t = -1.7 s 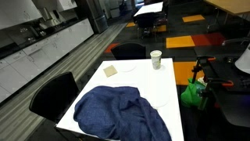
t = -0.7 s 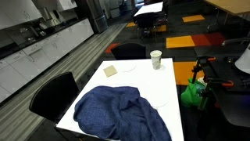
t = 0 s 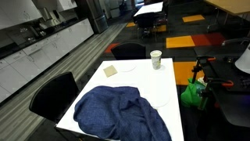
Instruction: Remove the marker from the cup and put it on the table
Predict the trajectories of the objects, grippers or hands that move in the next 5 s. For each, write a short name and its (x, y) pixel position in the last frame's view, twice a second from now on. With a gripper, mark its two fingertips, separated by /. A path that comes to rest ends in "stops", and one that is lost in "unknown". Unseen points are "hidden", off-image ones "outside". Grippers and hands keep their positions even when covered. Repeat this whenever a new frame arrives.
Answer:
gripper: outside outside/(162, 1) (162, 10)/(159, 14) (166, 21)/(162, 26) (167, 27)/(163, 32) (164, 30)/(162, 34) (164, 30)/(162, 35) (162, 34)/(160, 39) (160, 39)/(159, 43) (159, 44)/(157, 47) (159, 48)/(158, 51)

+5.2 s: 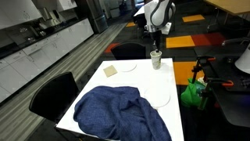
yellow marker: hidden hidden hidden hidden hidden hidden hidden (156, 60) (156, 52) (154, 44) (146, 44)
gripper: (159, 50)/(158, 52) (157, 52)/(156, 54) (157, 54)/(157, 56) (157, 55)/(156, 58) (156, 56)/(155, 58) (157, 56)/(157, 58) (158, 56)/(158, 57) (157, 54)/(157, 55) (157, 46)/(156, 48) (158, 34)/(158, 35) (150, 28)/(150, 30)

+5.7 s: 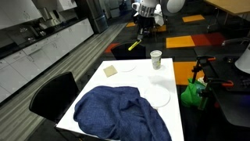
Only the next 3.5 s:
yellow marker: (135, 45) (136, 53) (136, 60) (137, 66) (137, 69) (139, 72) (141, 74) (143, 76)
gripper: (138, 39)/(137, 41) (140, 50)/(139, 52) (139, 57)/(139, 59) (140, 62)/(140, 64) (140, 65)/(140, 67) (140, 63)/(139, 69) (142, 55)/(141, 63) (148, 45)/(147, 53)

